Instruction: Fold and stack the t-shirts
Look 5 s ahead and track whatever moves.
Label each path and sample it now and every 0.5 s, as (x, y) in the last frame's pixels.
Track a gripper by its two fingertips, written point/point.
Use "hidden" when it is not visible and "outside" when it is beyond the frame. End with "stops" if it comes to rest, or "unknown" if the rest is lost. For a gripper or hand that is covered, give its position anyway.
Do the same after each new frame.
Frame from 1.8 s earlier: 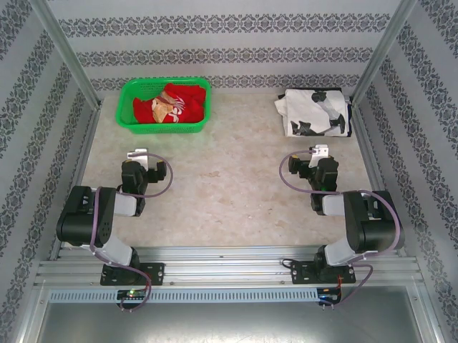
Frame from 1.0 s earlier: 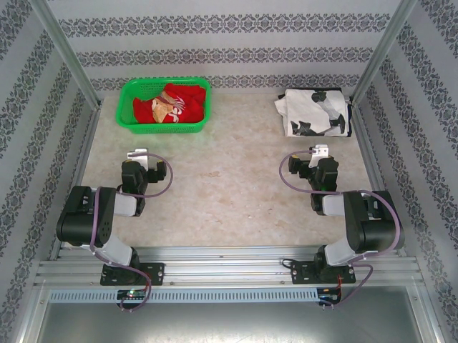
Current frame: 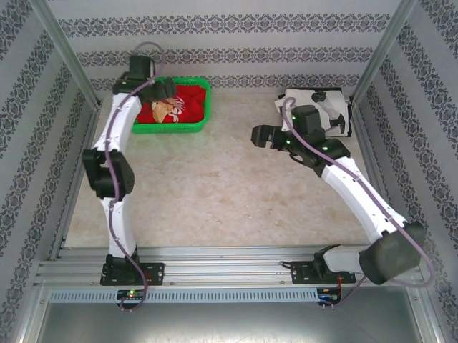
red t-shirt with bear print: (172, 106) (173, 106) (180, 95) (195, 91) (233, 132) (248, 148) stops
green plastic basket: (164, 105) (164, 105) (164, 105) (164, 105) (164, 105) (164, 105) (160, 107) (140, 116) (120, 126) (104, 134) (102, 136)
robot's left gripper: (150, 95)/(173, 88) (154, 105)/(175, 97) (176, 105)/(176, 105) (206, 27)/(206, 27) (232, 70)/(238, 66) (187, 107)/(210, 114) (167, 119)/(183, 134) (161, 118)/(177, 132) (152, 128)/(156, 129) (136, 133)/(140, 133) (138, 120)/(162, 116)
robot's right gripper: (270, 121)/(296, 128) (238, 132)/(263, 137) (238, 133)/(262, 138) (253, 129)/(277, 137) (284, 131)/(305, 145) (282, 133)/(303, 146) (281, 140)/(301, 153) (282, 142)/(303, 155) (282, 139)/(302, 152) (280, 138)/(300, 151) (280, 157)/(298, 166)

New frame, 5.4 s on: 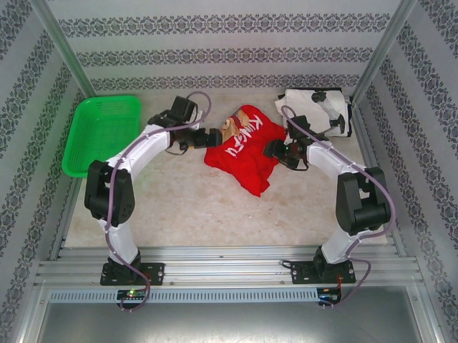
red t-shirt with bear print: (248, 147) (247, 147) (248, 148) (252, 150) (257, 157) (260, 161) stops
robot's left gripper: (201, 145)/(222, 142) (210, 159)/(227, 152) (220, 161)/(220, 160) (216, 139)/(216, 139) (221, 129)/(221, 129) (246, 144)/(246, 144) (225, 143)/(240, 137) (169, 152)/(189, 141) (160, 161)/(180, 150) (158, 166)/(178, 154) (157, 166)/(177, 155)
robot's right gripper: (280, 148)/(294, 156) (275, 152)/(283, 156) (284, 142)/(284, 143) (307, 140)/(308, 140) (322, 142)/(322, 142) (334, 149)/(341, 154) (273, 144)/(290, 149) (231, 178)/(245, 172) (237, 180)/(247, 172) (240, 179)/(246, 172) (247, 159)/(247, 158)

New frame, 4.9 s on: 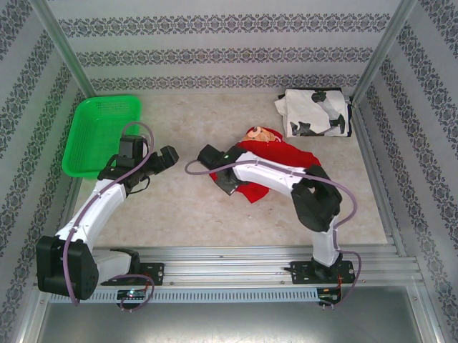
red t-shirt with bear print: (261, 163) (261, 162) (265, 161) (265, 161) (264, 162) (261, 163) (258, 164) (247, 166) (240, 164) (241, 180) (241, 186)
robot's left gripper: (157, 166)/(177, 155) (176, 172)/(197, 165) (227, 189)/(245, 187) (249, 191)/(264, 190) (243, 194)/(258, 193) (248, 188)/(248, 188) (213, 175)/(214, 175) (172, 182)/(172, 182) (156, 154)/(157, 154) (165, 194)/(165, 194) (174, 217)/(175, 217)
robot's right gripper: (243, 165)/(244, 165) (279, 134)/(280, 134) (316, 118)/(317, 117) (315, 119)/(316, 119) (316, 121)/(317, 121) (318, 122)/(318, 122) (343, 124)/(344, 124) (361, 126)/(362, 126) (371, 128)/(371, 128) (347, 168)/(348, 169) (347, 189)/(348, 189)

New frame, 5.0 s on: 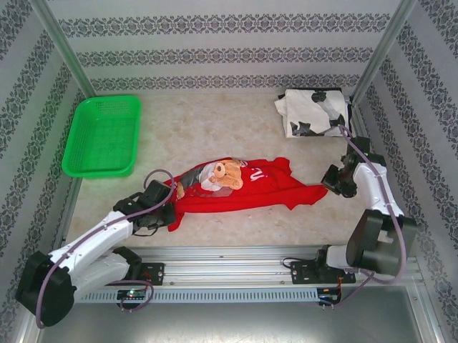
robot's left gripper: (175, 218)/(175, 217) (180, 211)/(188, 210) (177, 202)/(194, 199) (160, 195)/(182, 189) (152, 201)/(175, 194) (151, 207)/(174, 198) (151, 211)/(173, 200) (157, 220)/(176, 209) (171, 230)/(183, 221) (171, 225)/(183, 218) (175, 217)/(184, 214)
robot's right gripper: (347, 189)/(348, 189) (338, 168)/(348, 174) (332, 177)/(341, 184) (323, 177)/(331, 182) (327, 179)/(336, 183) (326, 177)/(336, 181) (326, 183)/(333, 186) (332, 170)/(333, 171) (336, 163)/(336, 163) (341, 164)/(342, 165) (341, 165)/(342, 165)

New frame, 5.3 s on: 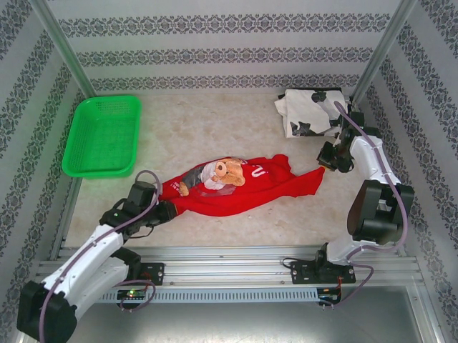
red t-shirt with bear print: (237, 186) (239, 178) (244, 177) (252, 184) (250, 190) (250, 190) (251, 188) (249, 176) (247, 163) (243, 157) (236, 172)
robot's left gripper: (175, 212)/(178, 211) (162, 189)/(163, 189) (160, 182)/(161, 182) (185, 220)/(193, 220) (181, 225)/(197, 223) (188, 228)/(201, 222) (199, 213)/(200, 212) (166, 137)/(167, 136) (151, 47)/(152, 47) (161, 179)/(162, 179) (151, 213)/(161, 203)
robot's right gripper: (341, 165)/(342, 165) (355, 161)/(355, 162) (364, 161)/(365, 162) (373, 175)/(374, 176) (377, 176)/(378, 176) (376, 177)/(377, 177) (376, 177)/(376, 177) (375, 161)/(375, 162) (390, 85)/(391, 85) (357, 155)/(357, 156) (360, 181)/(360, 181)

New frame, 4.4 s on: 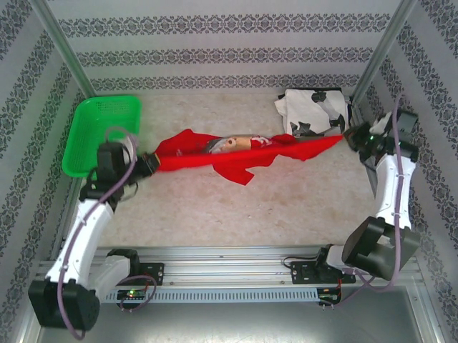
red t-shirt with bear print: (245, 154) (237, 169) (231, 182) (231, 182) (231, 182) (231, 182) (231, 182) (231, 181) (231, 174) (231, 157) (232, 140)
robot's left gripper: (160, 159)/(161, 159) (152, 210)/(162, 201) (159, 220)/(171, 209) (165, 208)/(176, 204) (170, 205)/(179, 202) (171, 206)/(179, 203) (169, 209)/(178, 207) (173, 206)/(174, 206) (167, 162)/(167, 162) (136, 71)/(136, 71) (95, 43)/(95, 43)
robot's right gripper: (363, 136)/(363, 137) (359, 179)/(359, 180) (359, 183)/(360, 183) (359, 184)/(359, 185) (358, 184)/(359, 185) (359, 184)/(359, 185) (359, 184)/(359, 185) (359, 184)/(359, 185) (358, 149)/(359, 150) (397, 25)/(398, 25) outside

